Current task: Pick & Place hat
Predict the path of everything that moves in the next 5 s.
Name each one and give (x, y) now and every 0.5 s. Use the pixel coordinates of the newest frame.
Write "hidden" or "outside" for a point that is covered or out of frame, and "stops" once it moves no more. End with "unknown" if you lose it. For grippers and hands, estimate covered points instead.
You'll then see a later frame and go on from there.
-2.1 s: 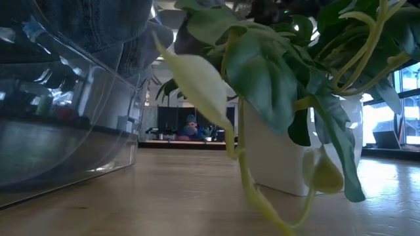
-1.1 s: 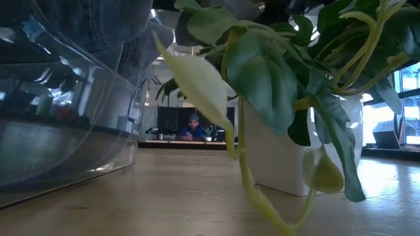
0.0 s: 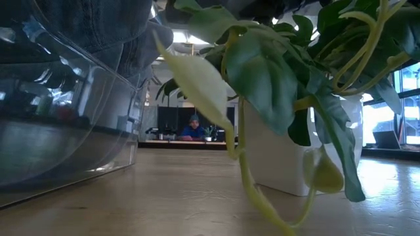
dark denim cap: (200, 5) (179, 9) (158, 13) (141, 16) hidden hidden hidden hidden hidden hidden hidden

